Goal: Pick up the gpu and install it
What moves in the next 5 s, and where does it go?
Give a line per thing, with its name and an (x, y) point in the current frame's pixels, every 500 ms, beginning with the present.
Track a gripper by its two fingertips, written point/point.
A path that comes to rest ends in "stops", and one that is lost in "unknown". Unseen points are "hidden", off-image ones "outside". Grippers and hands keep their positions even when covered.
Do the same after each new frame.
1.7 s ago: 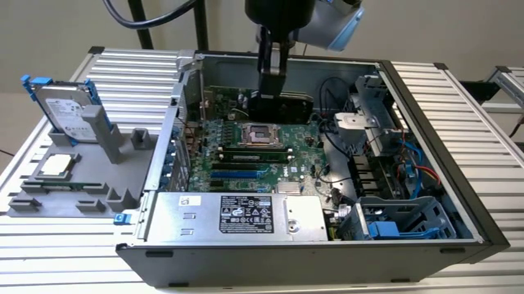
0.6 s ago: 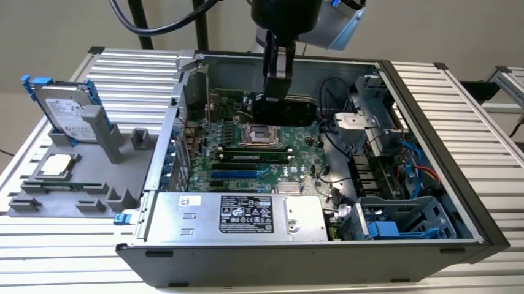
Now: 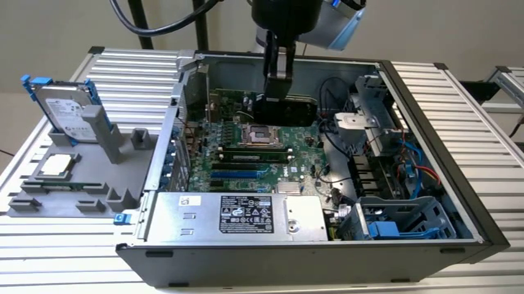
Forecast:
gripper: (272, 106)/(272, 106) (272, 106)/(272, 106) (272, 109)/(272, 109) (272, 110)/(272, 110) (272, 111)/(272, 111) (272, 112)/(272, 112) (272, 112)/(272, 112) stops

